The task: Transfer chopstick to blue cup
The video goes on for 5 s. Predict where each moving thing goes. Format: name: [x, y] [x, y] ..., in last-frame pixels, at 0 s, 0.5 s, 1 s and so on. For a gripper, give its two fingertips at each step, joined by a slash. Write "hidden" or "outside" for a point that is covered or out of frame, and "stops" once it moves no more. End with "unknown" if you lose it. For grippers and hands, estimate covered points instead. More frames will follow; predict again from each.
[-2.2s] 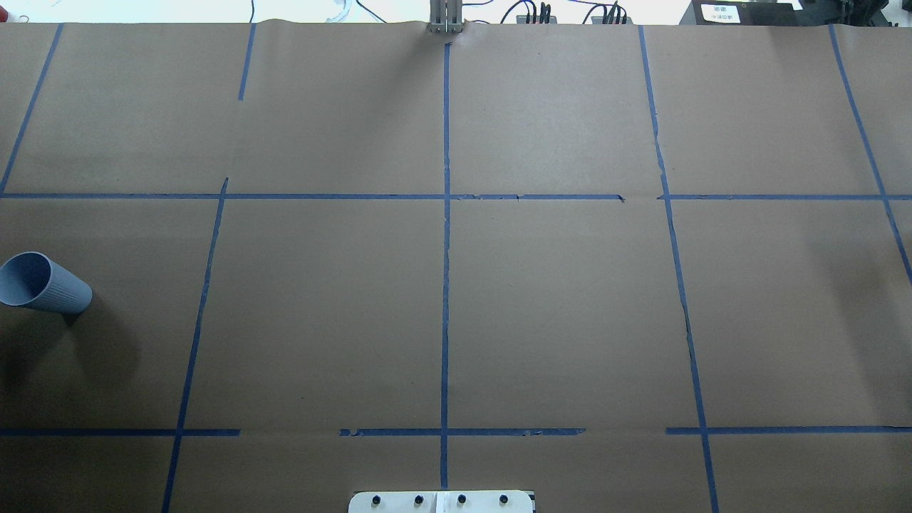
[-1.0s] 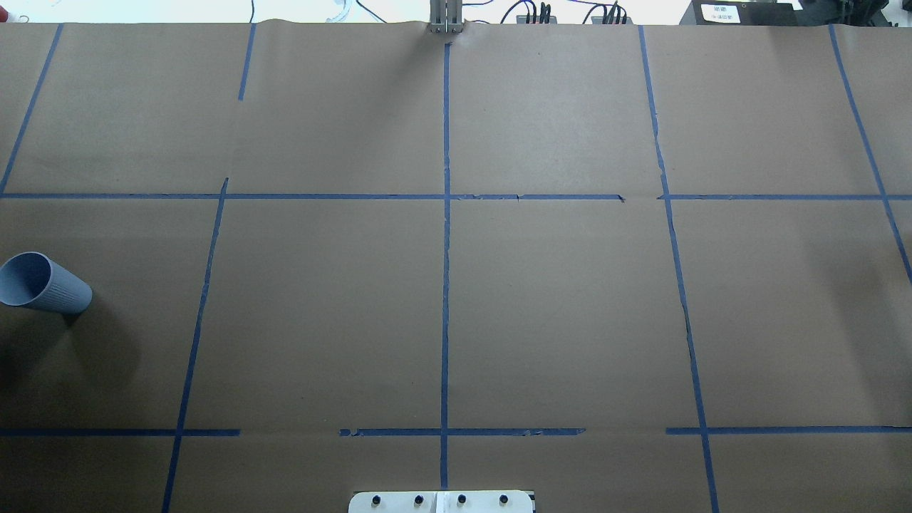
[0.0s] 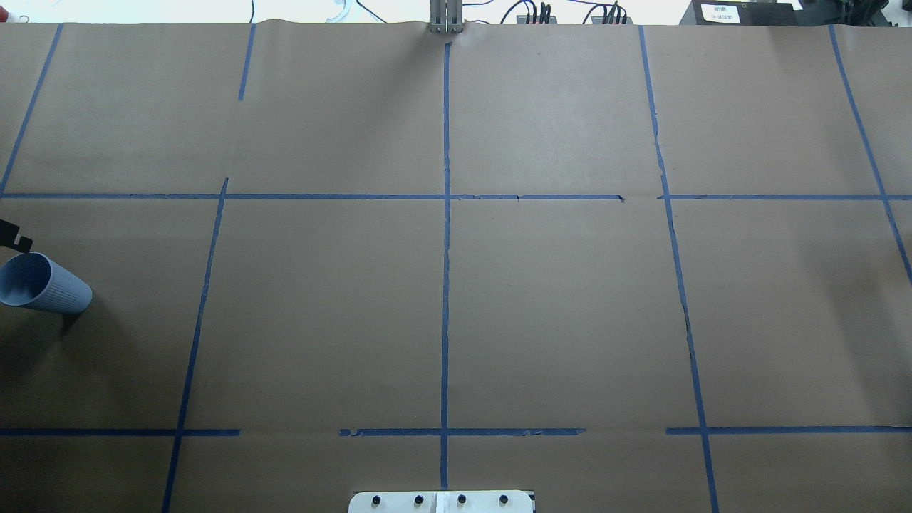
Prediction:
blue cup: [44, 285] [45, 285] [46, 285] [74, 268] [238, 210] [363, 250] [437, 281] stops
robot's left gripper: outside/[27, 246] outside/[18, 273] outside/[24, 285] [38, 271]/[40, 271] [223, 215]/[226, 214] [389, 260]/[392, 259] [411, 293]/[414, 293] [412, 299]/[423, 296] [385, 273]/[440, 254] [371, 263]/[427, 243] [370, 262]/[426, 242]

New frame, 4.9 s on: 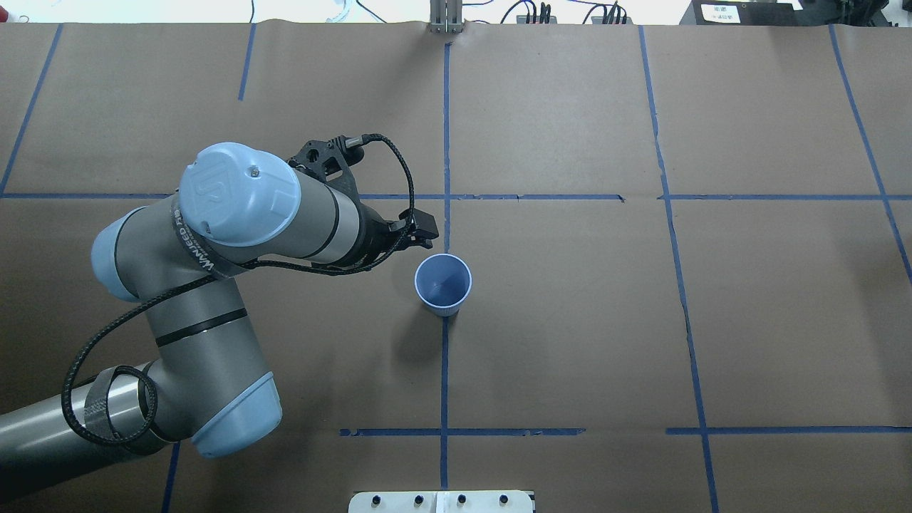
pink chopstick: hidden hidden hidden hidden hidden [905, 158] [848, 146] [687, 176] [506, 227] [482, 242] [458, 257]
robot's left gripper: [370, 262]/[426, 242] [370, 263]/[425, 243] [370, 263]/[425, 243] [370, 262]/[425, 242] [370, 262]/[425, 241] [333, 241]/[390, 222] [264, 213]/[321, 197] [243, 207]/[300, 193] stops
robot's right gripper: outside outside outside outside outside outside [907, 157]/outside [646, 204]/[652, 208] [499, 235]/[505, 239] [468, 269]/[474, 273] [454, 264]/[460, 268]

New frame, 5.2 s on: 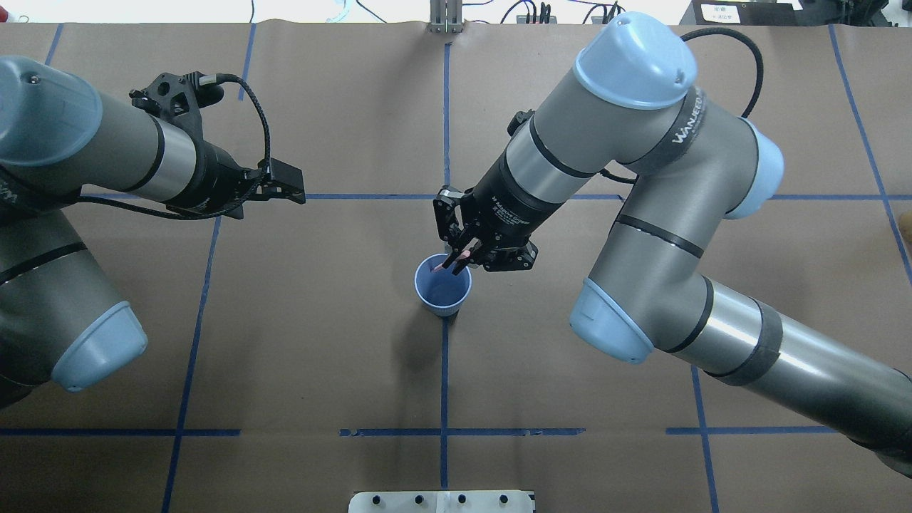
pink chopstick: [450, 262] [452, 291] [453, 302] stops
robot's left gripper: [245, 211]/[301, 197] [243, 211]/[300, 198] [187, 220]/[244, 216] [57, 201]/[112, 214] outside outside outside outside outside outside outside
robot's right gripper: [449, 263]/[456, 268] [436, 242]/[469, 265] [558, 169]/[610, 215] [760, 158]/[811, 187] outside outside outside outside outside outside outside

